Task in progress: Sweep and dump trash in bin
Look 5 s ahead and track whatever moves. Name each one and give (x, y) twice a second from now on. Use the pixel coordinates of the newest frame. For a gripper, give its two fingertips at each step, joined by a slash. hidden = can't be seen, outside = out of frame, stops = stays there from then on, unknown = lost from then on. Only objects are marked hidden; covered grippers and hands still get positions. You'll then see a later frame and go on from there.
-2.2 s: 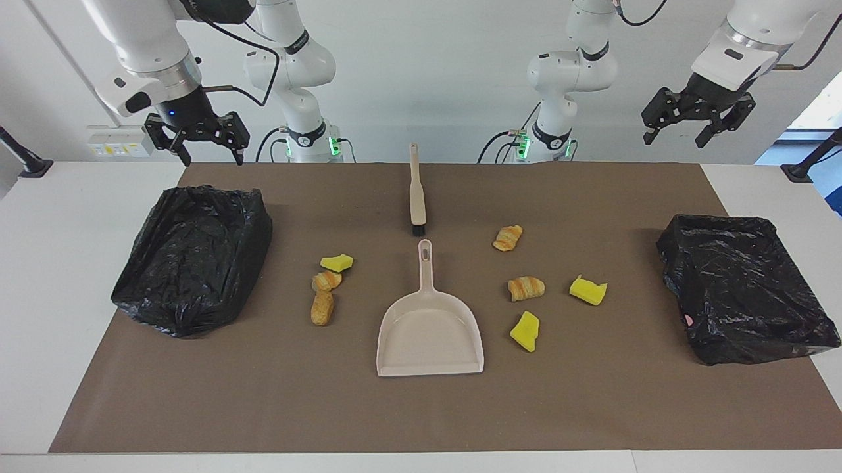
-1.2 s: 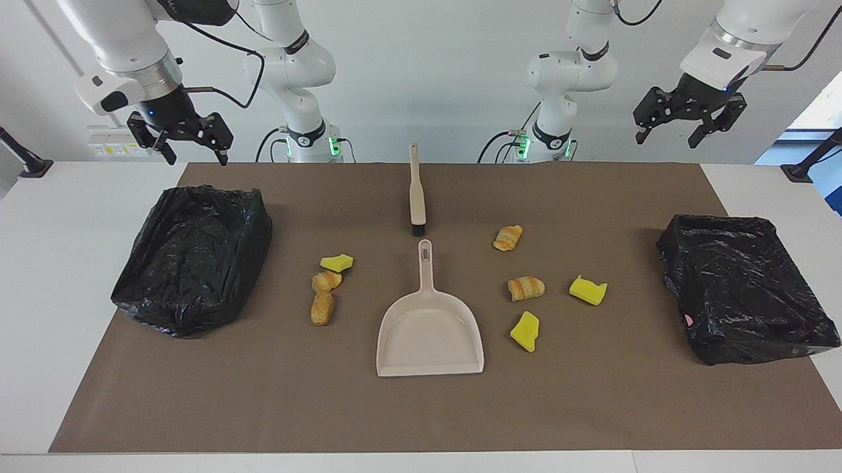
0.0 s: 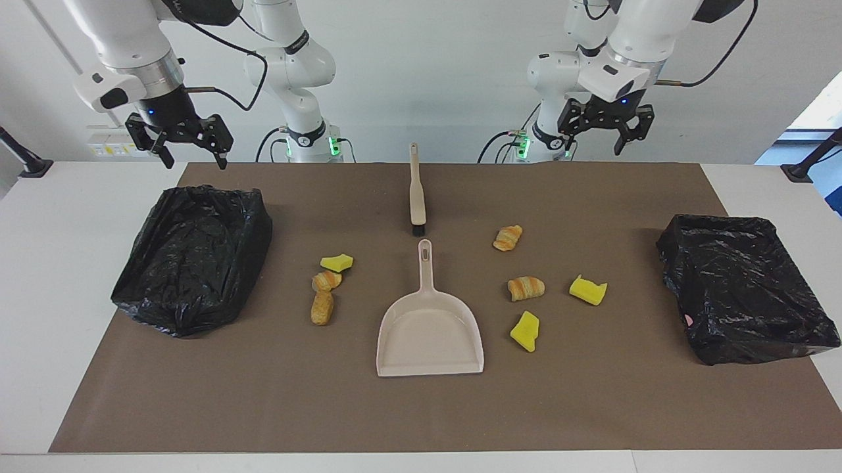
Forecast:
beige dustpan: (429, 325) (429, 325) (429, 325) (429, 325) (429, 325) (429, 325) (429, 325) (429, 325) (426, 325) (418, 327) (395, 327)
beige hand brush: (417, 194) (417, 194) (417, 194) (417, 194) (417, 194) (417, 194) hidden hidden hidden (428, 190) (448, 196)
robot's left gripper: (574, 147)/(620, 151) (498, 163)/(539, 164) (453, 169)/(491, 170) (417, 175)/(450, 177) (406, 170)/(437, 172) (404, 170)/(434, 171) (406, 171)/(429, 172) (407, 171)/(428, 171) (414, 171)/(422, 171) (424, 165)/(432, 165) (463, 172)/(472, 172)
robot's right gripper: (173, 165)/(222, 166) (174, 170)/(223, 170) (186, 177)/(234, 177) (235, 214)/(280, 214) (325, 238)/(367, 240) (373, 248)/(412, 249) (406, 265)/(444, 263) (405, 269)/(442, 267) (417, 270)/(432, 269) (405, 266)/(418, 264) (347, 258)/(361, 254)

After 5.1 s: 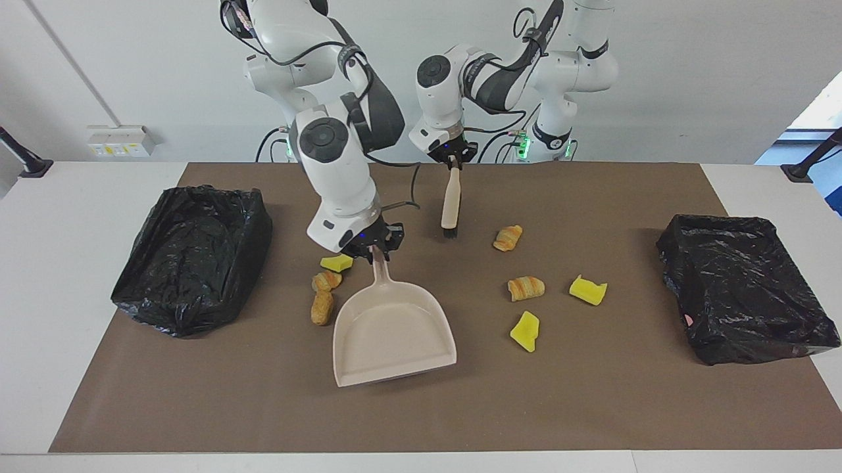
beige dustpan: (392, 327) (345, 302) (365, 277) (389, 265) (407, 263) (421, 259) stops
beige hand brush: (451, 197) (545, 245) (607, 278) (620, 289) (598, 285) (553, 268) (532, 255) (511, 247) (464, 226) (487, 203) (518, 197)
striped croissant piece: (526, 288) (526, 288) (526, 288) (526, 288) (525, 287) (518, 286) (510, 285) (496, 283) (461, 277) (478, 277) (479, 276)
yellow sponge chunk: (588, 290) (588, 290) (588, 290) (587, 290) (574, 285) (531, 267) (510, 258) (489, 255) (442, 248) stops
robot's left gripper: (471, 176)/(480, 176) (542, 206)/(552, 207) (612, 242)/(623, 245) (637, 257)/(648, 260) (608, 252)/(618, 256) (565, 232)/(574, 235) (533, 220)/(542, 221) (490, 213)/(499, 214) (460, 198)/(469, 200) (481, 168)/(490, 169) (496, 165)/(504, 162)
robot's right gripper: (334, 255)/(348, 251) (285, 247)/(297, 239) (298, 244)/(307, 233) (319, 240)/(326, 229) (352, 246)/(357, 235) (369, 244)/(373, 233) stops

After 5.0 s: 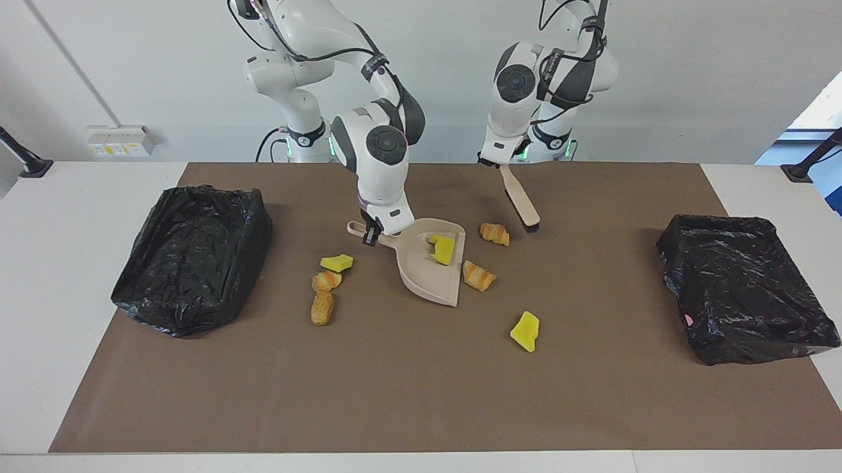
beige hand brush: (518, 197) (513, 202) (501, 211) (494, 227) (492, 236) (462, 231) (444, 226) (446, 218) (479, 238) (514, 262) (554, 310)
small croissant: (495, 234) (495, 234) (490, 238) (483, 248) (479, 256) (445, 253) (426, 250) (426, 250) (436, 257) (445, 264) (445, 264)
striped croissant piece: (479, 276) (479, 276) (479, 276) (478, 276) (478, 277) (460, 276) (459, 281) (459, 282) stops
yellow sponge chunk: (442, 248) (442, 248) (442, 248) (443, 248) (443, 247) (421, 251) (409, 252) (413, 252) (418, 252) stops
robot's left gripper: (496, 165)/(504, 162) (491, 179)/(498, 175) (474, 190)/(481, 186) (471, 211)/(478, 207) (468, 212)/(476, 211) (457, 205)/(466, 206) (442, 194)/(450, 196) (445, 184)/(454, 186) (480, 205)/(490, 206) (521, 231)/(531, 233) (559, 276)/(570, 279)

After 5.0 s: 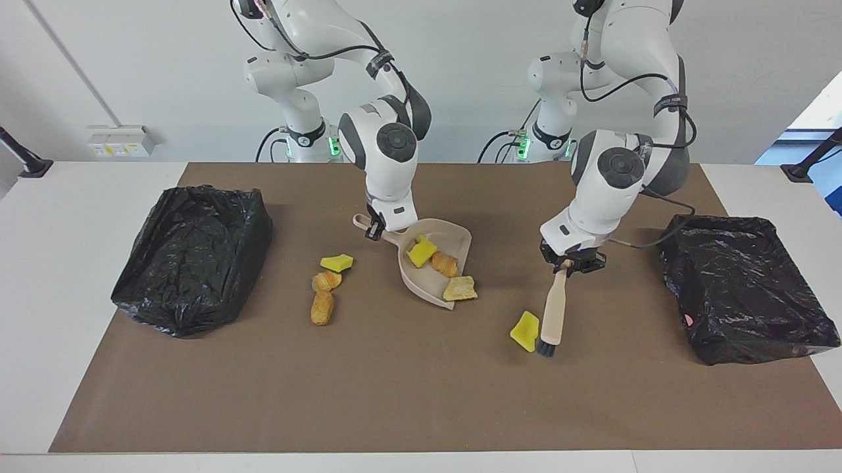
beige dustpan: (428, 259) (428, 259) (428, 259) (428, 259) (428, 259) (428, 259) (428, 259) (428, 259) (424, 259) (400, 260) (362, 261)
beige hand brush: (554, 310) (562, 327) (534, 314) (497, 284) (470, 256) (468, 240) (472, 230) (476, 229) (487, 227) (498, 210) (479, 189)
small croissant: (445, 264) (445, 264) (445, 264) (443, 261) (429, 255) (424, 250) (424, 246) (424, 246) (420, 246) (396, 245) (360, 244)
striped croissant piece: (459, 289) (459, 289) (459, 289) (449, 284) (426, 275) (421, 271) (421, 268) (421, 268) (416, 268) (388, 268) (346, 267)
yellow sponge chunk: (422, 251) (422, 251) (422, 251) (425, 246) (424, 238) (429, 232) (434, 227) (434, 227) (431, 227) (409, 227) (373, 223)
yellow sponge wedge: (526, 331) (526, 331) (512, 322) (477, 292) (449, 269) (444, 258) (445, 250) (446, 251) (443, 251) (420, 253) (384, 252)
robot's left gripper: (559, 276)/(570, 279) (572, 288)/(582, 292) (547, 275)/(556, 280) (512, 252)/(521, 256) (487, 221)/(495, 225) (471, 200)/(480, 204) (480, 193)/(489, 195) (480, 191)/(490, 193) (502, 187)/(512, 187) (488, 180)/(497, 179) (471, 163)/(480, 163)
robot's right gripper: (376, 237)/(381, 227) (376, 237)/(381, 227) (376, 237)/(381, 227) (376, 237)/(381, 227) (376, 237)/(381, 227) (376, 237)/(381, 227) (376, 237)/(381, 227) (376, 237)/(381, 227) (370, 235)/(375, 226) (347, 229)/(355, 220) (304, 225)/(313, 215)

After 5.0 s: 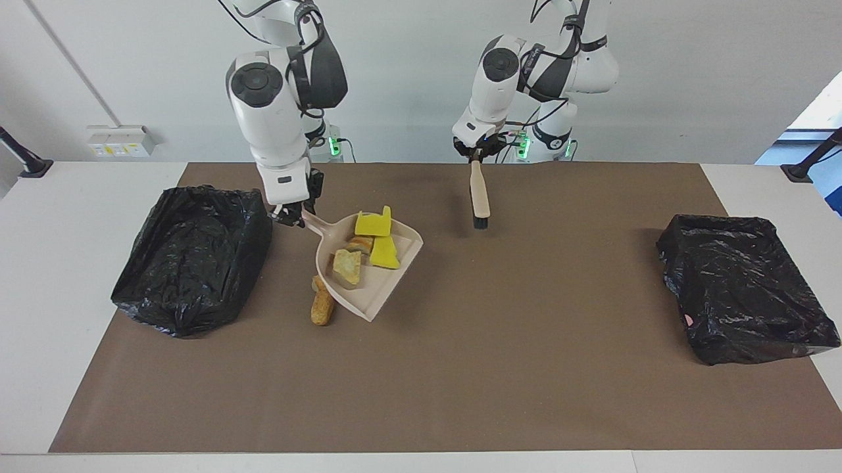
beige dustpan: (362, 261) (291, 258) (218, 248) (157, 229) (139, 239) (132, 239) (130, 233) (117, 216) (109, 202) (169, 227) (209, 248)
beige hand brush: (479, 189) (463, 181) (455, 179) (454, 180) (449, 179) stops
small croissant: (360, 244) (291, 239) (221, 229) (158, 213) (152, 224) (175, 225) (180, 224) (179, 224) (176, 230) hidden hidden
striped croissant piece: (346, 267) (273, 262) (200, 253) (138, 236) (138, 246) (162, 250) (173, 250) (177, 253) (163, 258) hidden (159, 260)
yellow sponge chunk: (374, 223) (303, 218) (232, 208) (173, 195) (169, 208) (201, 217) (207, 217) (206, 215) (202, 215) hidden hidden
yellow sponge wedge: (384, 252) (314, 248) (241, 240) (179, 225) (170, 236) (190, 243) (196, 242) (198, 241) (195, 242) hidden hidden
robot's left gripper: (471, 163)/(480, 163) (455, 156)/(463, 156) (444, 154)/(452, 154) (443, 155)/(451, 154) (439, 154)/(452, 154) (432, 162)/(462, 165) (466, 186)/(501, 189) (536, 193)/(577, 197) (601, 186)/(647, 189) (627, 168)/(675, 173) (624, 170)/(672, 175)
robot's right gripper: (304, 225)/(313, 215) (235, 223)/(244, 213) (159, 213)/(170, 203) (88, 192)/(100, 182) (64, 202)/(74, 192) (55, 205)/(64, 194) (53, 209)/(60, 196) (34, 183)/(42, 170) (33, 152)/(44, 140) (107, 170)/(121, 162) (168, 187)/(184, 181)

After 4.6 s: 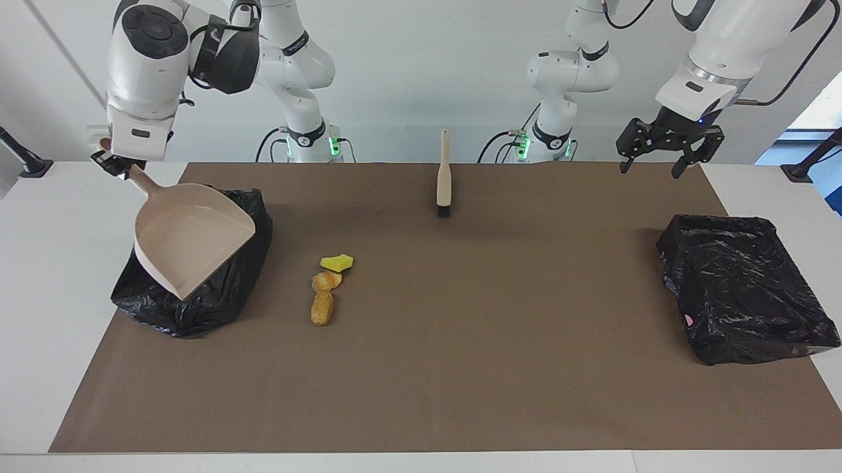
beige dustpan: (188, 235) (218, 252) (294, 275) (346, 286) (361, 289) (435, 307) (443, 320) (450, 323) stops
robot's right gripper: (119, 174)/(133, 166) (186, 191)/(202, 187) (266, 209)/(280, 206) (334, 221)/(348, 219) (397, 232)/(410, 232) (436, 248)/(448, 248) (442, 261)/(454, 261) (446, 264)/(459, 265) (438, 263)/(467, 263) (417, 257)/(456, 259) (387, 218)/(427, 222)

